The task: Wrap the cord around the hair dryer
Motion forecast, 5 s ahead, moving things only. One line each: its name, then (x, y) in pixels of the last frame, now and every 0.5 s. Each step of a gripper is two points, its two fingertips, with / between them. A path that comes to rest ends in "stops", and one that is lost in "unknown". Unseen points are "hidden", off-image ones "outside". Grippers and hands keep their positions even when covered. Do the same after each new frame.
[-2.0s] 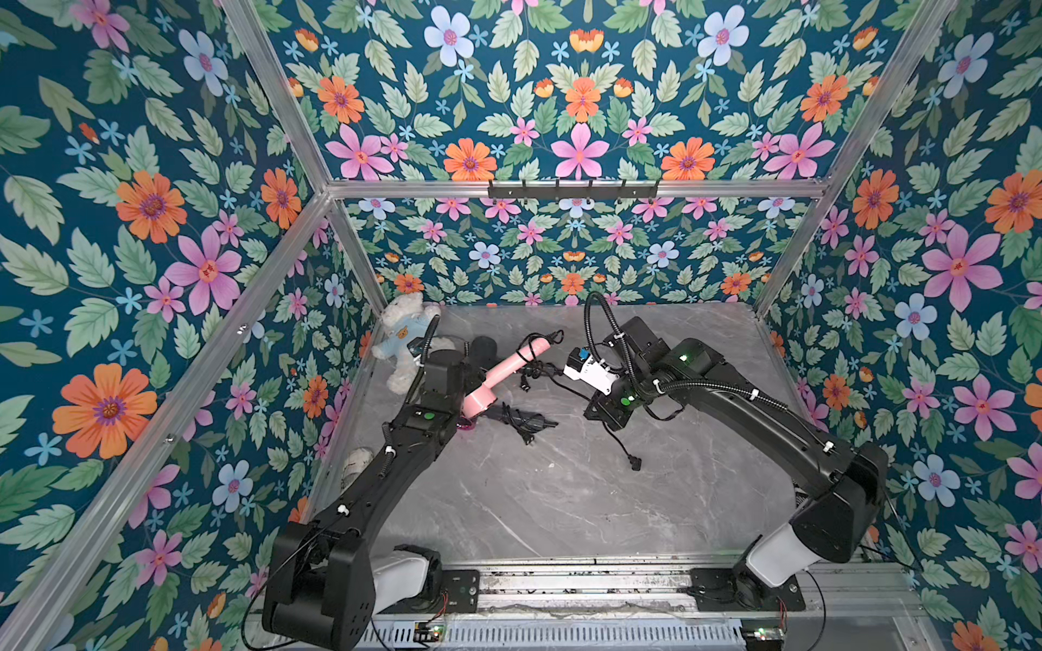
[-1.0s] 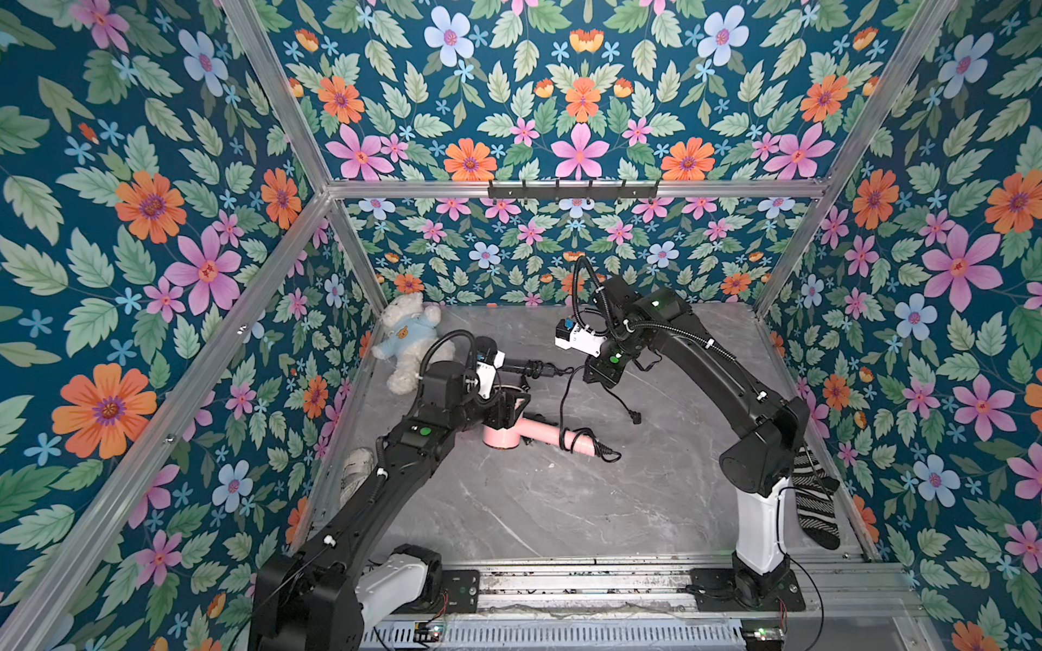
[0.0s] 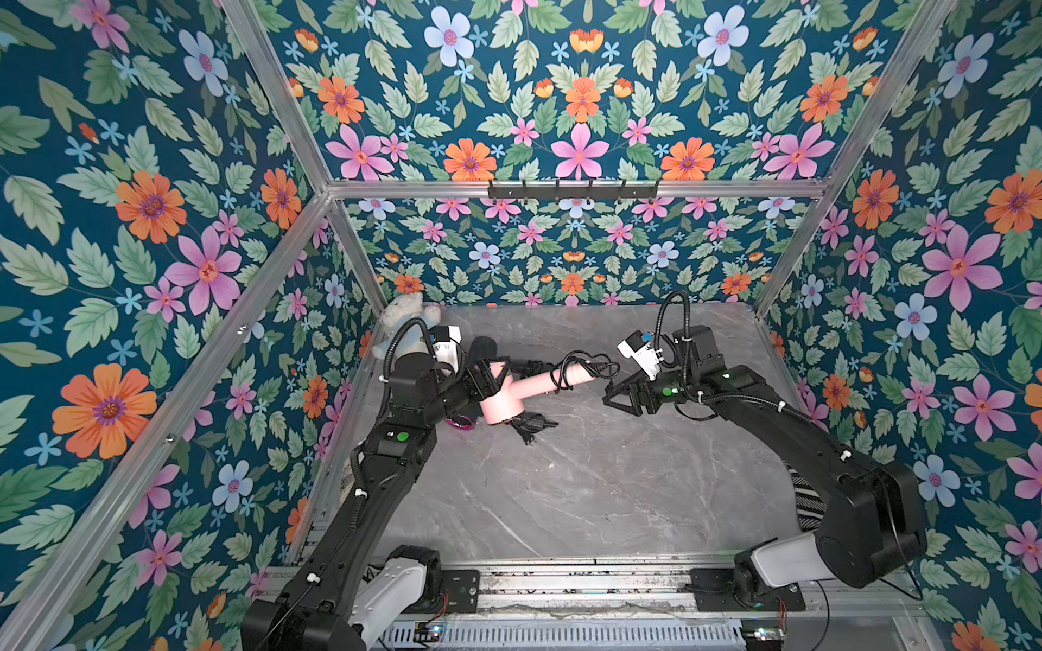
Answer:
robot's left gripper: (488, 366)/(510, 359) (499, 362)/(520, 356) (493, 363)/(515, 356) (494, 363)/(516, 354) (495, 362)/(518, 353) (496, 362)/(518, 353) (496, 359)/(518, 350) (506, 368)/(521, 354) (500, 354)/(523, 346) (523, 381)/(543, 376) (486, 361)/(505, 346)
robot's right gripper: (604, 400)/(615, 389) (612, 401)/(621, 393) (621, 404)/(631, 398) (622, 408)/(635, 401) (599, 411)/(609, 403) (599, 409)/(607, 403) (597, 417)/(603, 413) (595, 417)/(597, 416) (601, 408)/(603, 407) (598, 391)/(601, 390) (613, 439)/(616, 436)

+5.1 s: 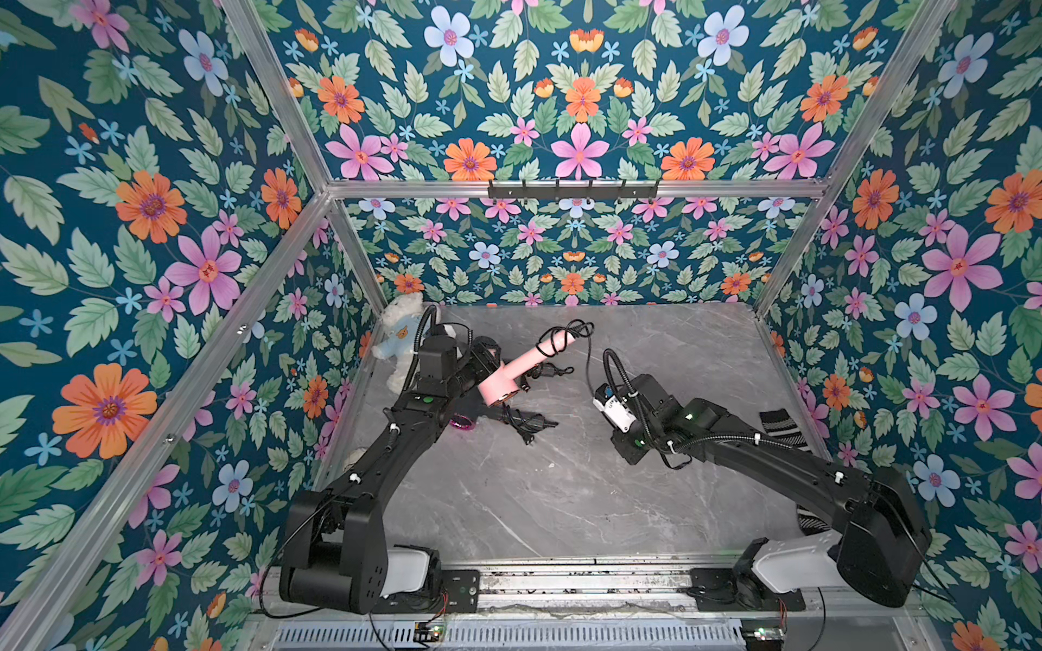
pink hair dryer: (518, 369) (523, 387) (527, 392) (541, 385) (536, 383) (546, 392) (553, 419) (547, 384) (543, 366) (551, 370) (553, 368)
robot's left gripper: (476, 363)/(496, 347) (483, 373)/(511, 365) (494, 372)/(520, 364) (513, 363)/(534, 355) (505, 379)/(524, 367) (509, 364)/(533, 356) (529, 400)/(550, 403) (526, 361)/(536, 355) (503, 359)/(515, 343) (518, 363)/(527, 347) (542, 359)/(541, 345)
robot's right gripper: (614, 441)/(617, 438) (611, 388)/(614, 384) (618, 394)/(620, 390) (655, 411)/(659, 408) (657, 389)/(661, 386) (623, 396)/(626, 392) (624, 368)/(627, 365) (624, 399)/(626, 397) (610, 435)/(613, 433) (621, 424)/(624, 422) (624, 425)/(627, 424)

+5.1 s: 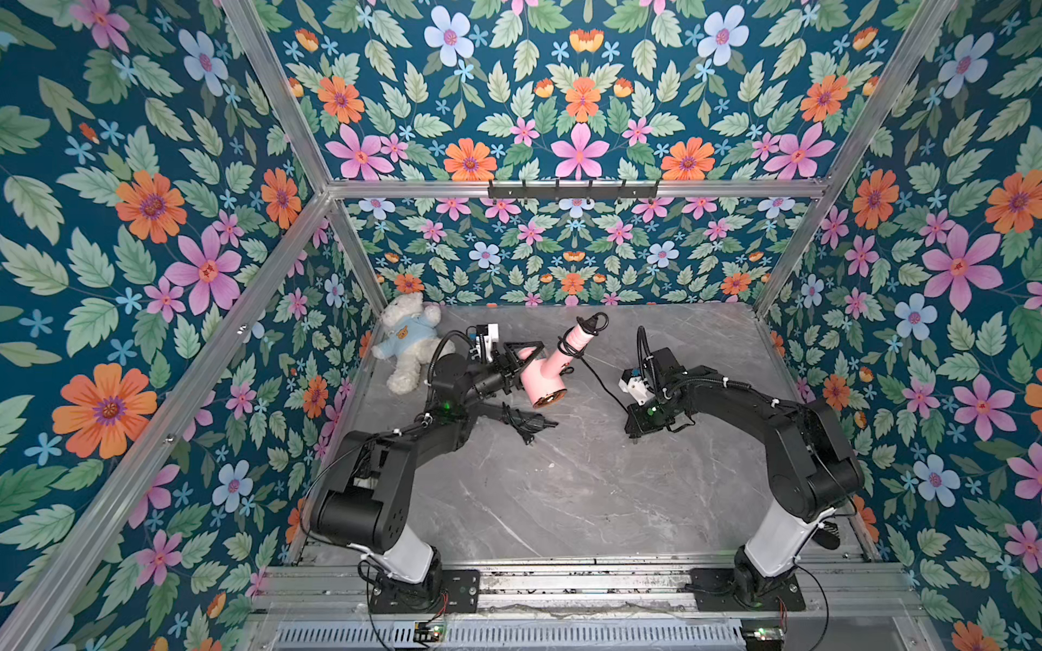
pink hair dryer: (554, 368) (513, 369) (520, 383) (542, 417) (568, 418) (571, 399) (563, 374) (553, 382) (555, 405) (565, 427) (564, 428)
robot's left gripper: (537, 356)/(539, 341) (463, 374)/(484, 354) (458, 368)/(489, 360) (509, 378)/(537, 388) (541, 381)/(562, 393) (538, 361)/(557, 360) (523, 373)/(540, 357) (494, 374)/(523, 361) (515, 374)/(546, 377) (548, 403)/(574, 416) (537, 407)/(561, 412)
robot's right gripper: (627, 431)/(631, 430) (628, 445)/(631, 443) (625, 383)/(628, 380) (624, 354)/(627, 352) (627, 372)/(630, 371) (620, 392)/(622, 392) (599, 415)/(602, 414) (590, 420)/(593, 418) (595, 411)/(598, 408) (608, 420)/(610, 417) (611, 430)/(613, 428)

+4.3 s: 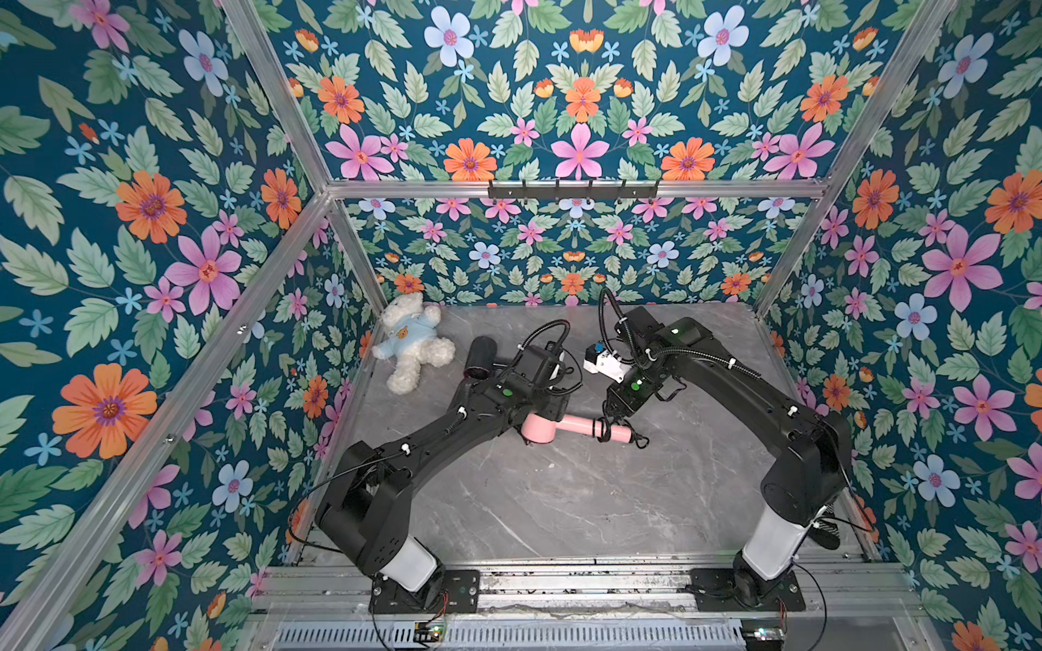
pink hair dryer: (565, 426) (564, 428) (564, 429) (564, 426) (565, 421) (564, 421) (563, 423) (571, 443) (582, 450) (592, 433) (604, 405)
robot's left gripper: (539, 390)/(567, 402) (545, 405)/(569, 416) (538, 408)/(562, 410) (538, 405)/(562, 401) (534, 402)/(558, 395) (527, 404)/(551, 395) (533, 397)/(560, 394) (544, 420)/(567, 427) (554, 426)/(573, 433) (563, 406)/(575, 409) (578, 385)/(590, 382)
robot's right gripper: (607, 412)/(610, 410) (609, 420)/(611, 418) (615, 434)/(617, 432) (616, 451)/(618, 449) (607, 451)/(609, 449) (595, 449)/(597, 446) (587, 433)/(589, 431) (609, 423)/(611, 421) (616, 425)/(617, 423) (610, 415)/(612, 414) (614, 385)/(617, 384)

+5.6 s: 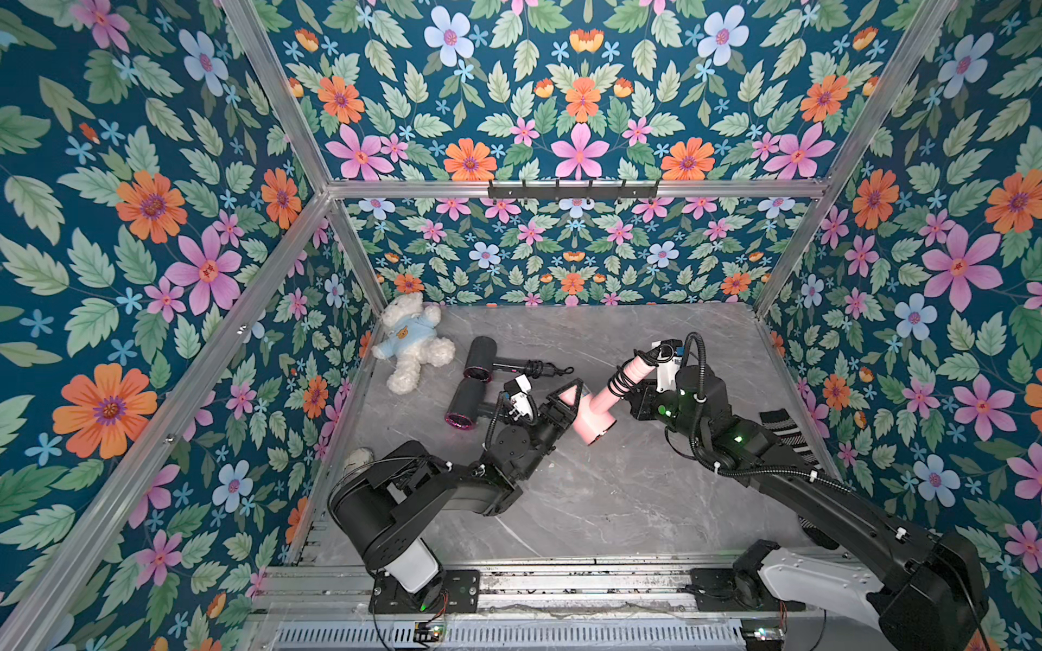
robot's left gripper: (570, 389)/(577, 379) (561, 397)/(567, 380) (552, 402)/(561, 381) (543, 401)/(566, 383) (562, 398)/(591, 390) (569, 391)/(596, 388) (565, 391)/(591, 391) (563, 389)/(589, 390) (552, 389)/(587, 395) (536, 352)/(573, 362) (445, 380)/(485, 384)
robot's right gripper: (623, 383)/(626, 383) (618, 389)/(623, 389) (615, 390)/(620, 389) (608, 416)/(612, 414) (619, 434)/(623, 433) (618, 433)/(622, 434) (609, 433)/(613, 433) (607, 432)/(618, 432) (606, 424)/(621, 424) (621, 402)/(657, 404) (692, 382)/(733, 382)

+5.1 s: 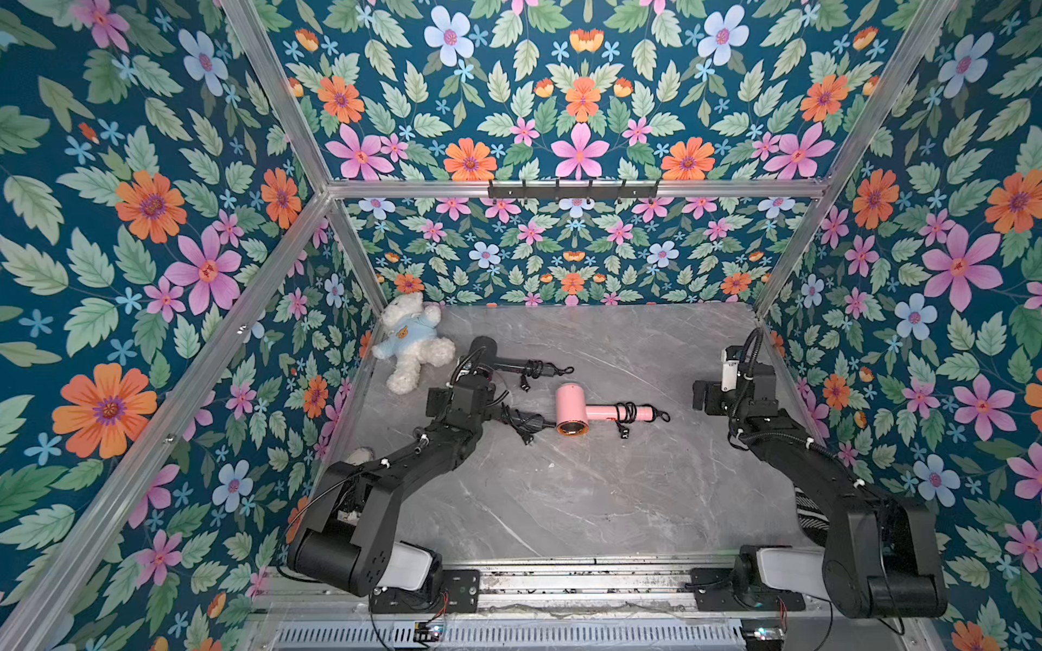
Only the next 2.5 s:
robot's left gripper: (436, 391)/(476, 393) (413, 404)/(454, 397) (405, 402)/(446, 393) (411, 403)/(452, 395) (398, 394)/(439, 384) (407, 399)/(448, 392)
robot's right gripper: (694, 386)/(734, 387) (694, 381)/(734, 382) (694, 383)/(733, 383) (683, 412)/(720, 412) (685, 401)/(722, 401) (695, 396)/(733, 400)

